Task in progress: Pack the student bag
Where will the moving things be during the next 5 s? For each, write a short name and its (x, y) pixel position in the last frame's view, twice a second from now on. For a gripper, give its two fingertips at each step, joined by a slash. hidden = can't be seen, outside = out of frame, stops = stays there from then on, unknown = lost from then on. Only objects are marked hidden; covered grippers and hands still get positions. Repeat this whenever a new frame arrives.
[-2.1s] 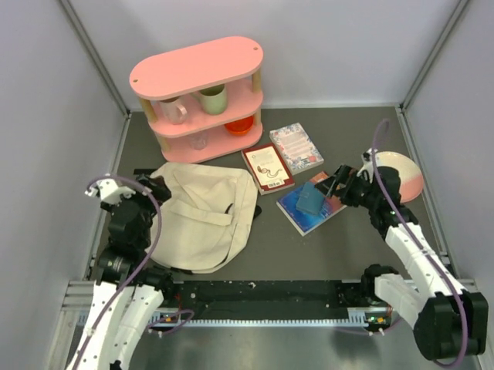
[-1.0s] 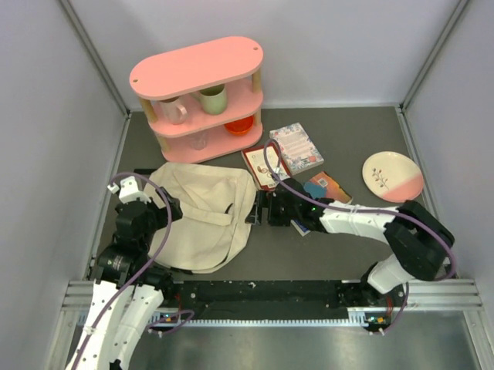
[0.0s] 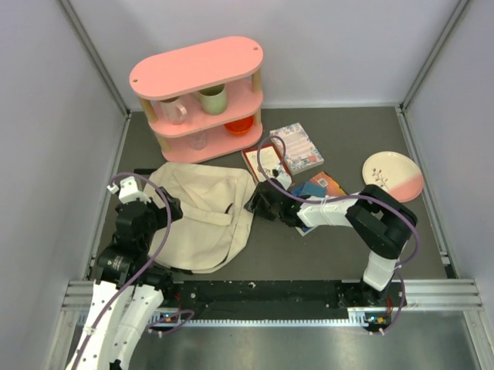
cream canvas backpack: (204, 217) (203, 217) (202, 217) (202, 217) (202, 215) (214, 210) (231, 206) (232, 207) (232, 207) (230, 206) (228, 205)
robot's left gripper: (152, 211)/(177, 200) (152, 211)/(178, 200) (152, 211)/(178, 200) (153, 211)/(178, 200) (156, 211)/(181, 201) (156, 211)/(182, 201) (158, 211)/(183, 201) (160, 211)/(186, 202) stops
robot's right gripper: (245, 206)/(255, 210) (248, 209)/(254, 211) (245, 208)/(253, 211) (249, 211)/(249, 211) (248, 202)/(248, 202) (256, 195)/(256, 195) (280, 183)/(281, 183) (273, 185)/(290, 190) (265, 223)/(282, 226) (265, 229)/(280, 233) (268, 223)/(279, 224)

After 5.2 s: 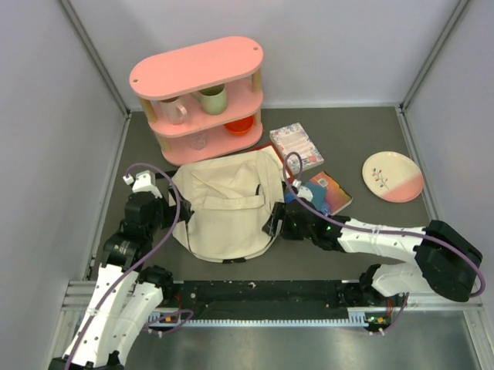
cream canvas backpack: (227, 205) (233, 201) (238, 197) (243, 194) (246, 195) (249, 196) (252, 198) stops
robot's left gripper: (163, 211)/(188, 203) (163, 212)/(189, 203) (173, 217)/(196, 208) (187, 225)/(208, 215) (192, 215)/(209, 203) (203, 212)/(206, 209) (207, 214)/(207, 214) (207, 214)/(207, 214) (208, 214)/(208, 214) (206, 220)/(214, 214) (209, 221)/(217, 212)
robot's right gripper: (264, 228)/(281, 231) (268, 230)/(271, 230) (291, 198)/(301, 198) (276, 199)/(294, 198) (250, 213)/(264, 213) (240, 216)/(253, 216) (221, 219)/(232, 219) (223, 221)/(230, 221) (227, 220)/(229, 220) stops

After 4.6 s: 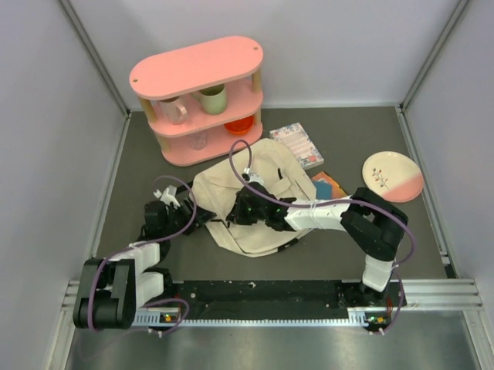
cream canvas backpack: (254, 199) (254, 199) (252, 197) (250, 196) (249, 196) (249, 197) (249, 197) (249, 197) (247, 197) stops
robot's left gripper: (206, 221)/(215, 214) (211, 220)/(217, 213) (216, 217)/(216, 217) (210, 212)/(210, 212) (207, 215)/(208, 215) (193, 217)/(207, 209) (206, 240)/(219, 231) (220, 241)/(228, 235) (220, 234)/(220, 234) (213, 233)/(213, 233) (199, 226)/(216, 220)
robot's right gripper: (227, 219)/(227, 219) (228, 222)/(228, 222) (230, 225)/(230, 225) (243, 243)/(243, 243) (253, 243)/(253, 243) (255, 243)/(255, 243) (253, 239)/(253, 239) (253, 238)/(253, 238) (259, 240)/(259, 240) (279, 235)/(279, 235) (285, 232)/(285, 232)

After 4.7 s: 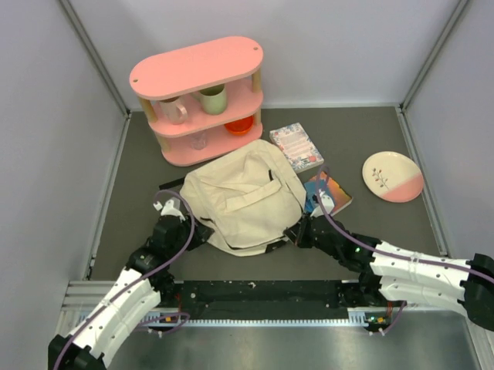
cream canvas backpack: (244, 199) (244, 199) (244, 199) (244, 199) (244, 199) (240, 202) (239, 204) stops
robot's left gripper: (204, 234)/(212, 230) (203, 219)/(222, 219) (236, 217)/(257, 232) (249, 227)/(268, 246) (260, 235)/(267, 241) (251, 242)/(251, 242) (233, 238)/(250, 247) (252, 234)/(269, 248) (267, 240)/(267, 240) (260, 245)/(260, 245) (244, 233)/(266, 247)
robot's right gripper: (286, 231)/(286, 231) (285, 233)/(285, 233) (284, 233)/(284, 233) (283, 231)/(283, 231) (283, 230)/(283, 230) (287, 225)/(287, 225) (287, 222)/(287, 222) (285, 225)/(285, 225) (289, 220)/(289, 220) (297, 204)/(297, 204) (291, 201)/(291, 201)

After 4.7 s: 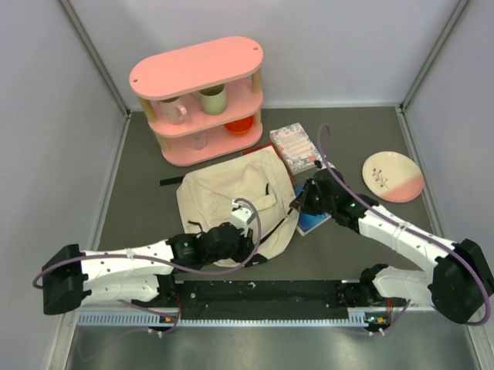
robot's left gripper: (252, 246)/(256, 249) (262, 216)/(285, 232) (274, 224)/(294, 240) (276, 231)/(282, 235) (275, 243)/(275, 243) (271, 245)/(271, 245) (265, 247)/(273, 253) (260, 246)/(269, 253) (259, 244)/(266, 250) (258, 244)/(265, 250) (261, 248)/(262, 249)
robot's right gripper: (292, 204)/(292, 204) (291, 210)/(291, 210) (295, 213)/(295, 213) (294, 210)/(294, 210) (287, 211)/(287, 211) (283, 210)/(283, 210) (282, 204)/(290, 206) (289, 224)/(300, 227) (279, 234)/(290, 237) (277, 238)/(283, 240) (277, 241)/(282, 243)

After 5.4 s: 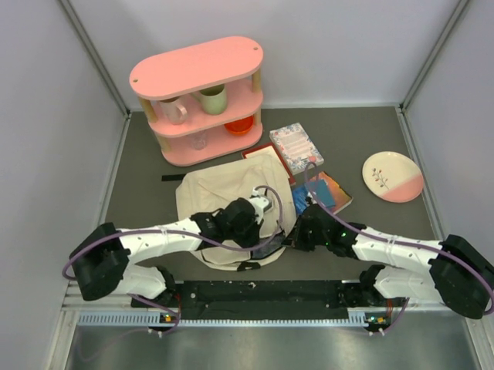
cream canvas backpack: (235, 213) (229, 212) (224, 211) (221, 212) stops
small teal wallet: (321, 195) (321, 195) (321, 195) (321, 195) (321, 195) (321, 195) (321, 195) (321, 195) (336, 210) (352, 227) (352, 227)
robot's left gripper: (258, 241)/(258, 241) (240, 218)/(240, 218) (224, 205)/(224, 205) (221, 202)/(225, 204) (215, 191)/(237, 199) (234, 208)/(252, 215) (241, 202)/(260, 208) (246, 194)/(264, 200) (244, 197)/(262, 204) (261, 176)/(279, 184) (278, 172)/(295, 181)
robot's right gripper: (283, 243)/(283, 243) (279, 239)/(279, 239) (274, 235)/(274, 235) (266, 233)/(270, 234) (289, 204)/(309, 211) (293, 210)/(313, 216) (316, 194)/(337, 204) (303, 182)/(327, 184) (320, 203)/(346, 205) (346, 215)/(371, 224) (331, 199)/(351, 213)

